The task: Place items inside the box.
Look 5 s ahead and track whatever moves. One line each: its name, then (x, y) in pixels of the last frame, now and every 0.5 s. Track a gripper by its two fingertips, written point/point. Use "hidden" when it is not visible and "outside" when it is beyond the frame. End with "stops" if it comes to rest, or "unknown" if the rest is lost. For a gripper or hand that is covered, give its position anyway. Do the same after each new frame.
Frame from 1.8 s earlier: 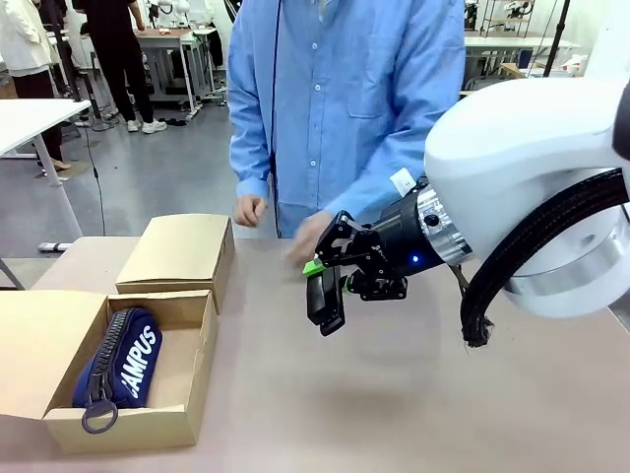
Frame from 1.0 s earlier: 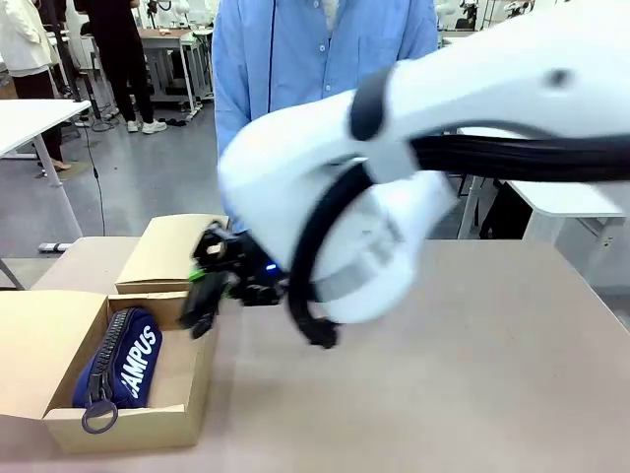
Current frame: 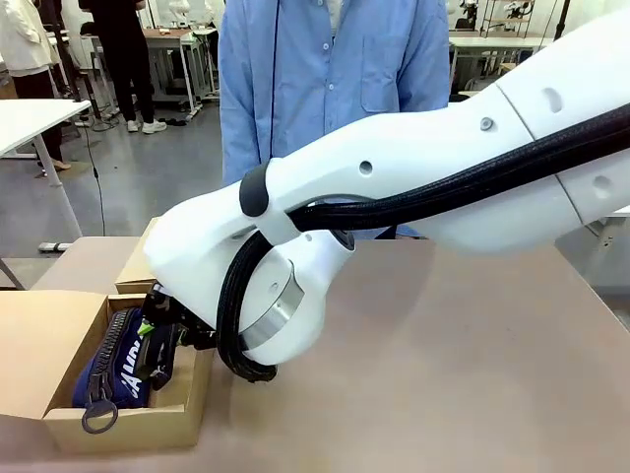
black stapler: (156, 356) (166, 366) (175, 376) stops
robot's right gripper: (181, 351)/(136, 321) (175, 341)/(135, 312) (181, 320)/(135, 284) (299, 251)/(281, 194) (364, 244)/(358, 183) (364, 244)/(358, 183) (364, 244)/(358, 183) (455, 258)/(462, 191) (568, 277)/(579, 212) (563, 281)/(574, 217) (563, 281)/(574, 216)

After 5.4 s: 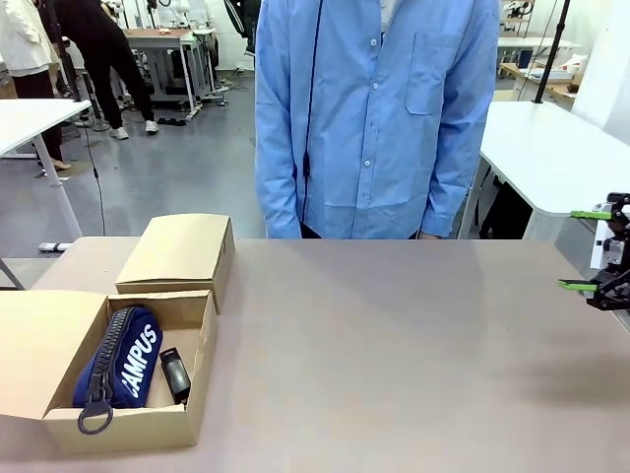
cardboard box with hinged lid: (110, 369) (110, 369) (110, 369) (110, 369) (110, 369) (110, 369) (110, 368) (110, 367) (110, 365) (108, 358) (111, 350)
robot's left gripper: outside outside outside outside outside outside outside outside outside/(11, 319) outside/(12, 295) (16, 307)/(38, 261)

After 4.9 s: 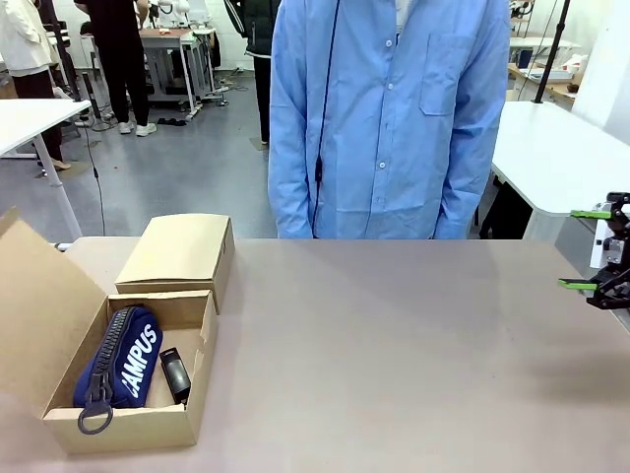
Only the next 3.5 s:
cardboard box with hinged lid: (107, 349) (125, 353) (133, 362) stops
robot's left gripper: (8, 313)/(31, 267) (63, 273)/(84, 232) (150, 304)/(165, 267) (187, 340)/(197, 302) (185, 336)/(195, 298) (94, 283)/(123, 243) outside/(14, 269) outside/(21, 267)

